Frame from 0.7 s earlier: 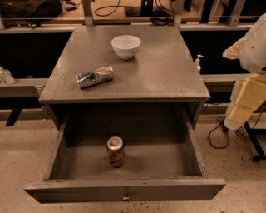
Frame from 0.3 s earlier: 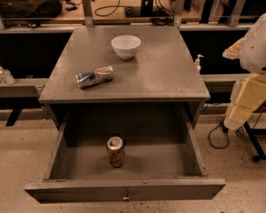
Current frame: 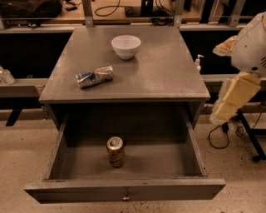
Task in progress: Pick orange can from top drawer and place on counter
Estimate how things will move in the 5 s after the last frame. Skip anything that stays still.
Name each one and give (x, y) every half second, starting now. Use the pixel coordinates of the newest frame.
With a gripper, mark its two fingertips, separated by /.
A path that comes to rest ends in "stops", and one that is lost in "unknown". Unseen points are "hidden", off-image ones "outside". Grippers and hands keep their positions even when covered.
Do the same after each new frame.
robot gripper: (214, 51)/(214, 120) (194, 57)/(190, 131) (179, 62)/(171, 135) (167, 67)/(156, 136) (152, 79)/(134, 141) (135, 92)/(116, 150) (124, 105)/(106, 160) (118, 115)/(102, 167) (118, 121)/(102, 171) (117, 129)/(103, 161) (116, 136)/(107, 158)

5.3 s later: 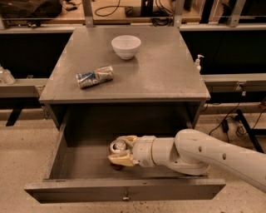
orange can: (118, 155) (131, 135) (144, 116) (154, 102) (159, 100) (160, 95) (153, 84) (151, 70) (153, 64) (152, 67) (150, 67)
robot gripper: (117, 139)/(109, 158) (129, 119)/(124, 138) (141, 100)/(139, 117) (151, 85)/(151, 103) (156, 81)/(157, 100) (156, 75)/(158, 94) (146, 63)/(150, 84) (145, 50)/(147, 70) (148, 45)/(148, 63) (147, 48)/(146, 65) (145, 49)/(145, 65)

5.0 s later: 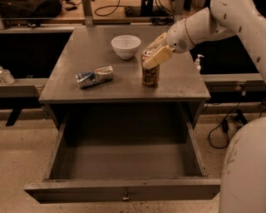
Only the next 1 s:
robot gripper: (145, 49)/(145, 65) (154, 39)/(151, 61) (179, 18)/(173, 59)

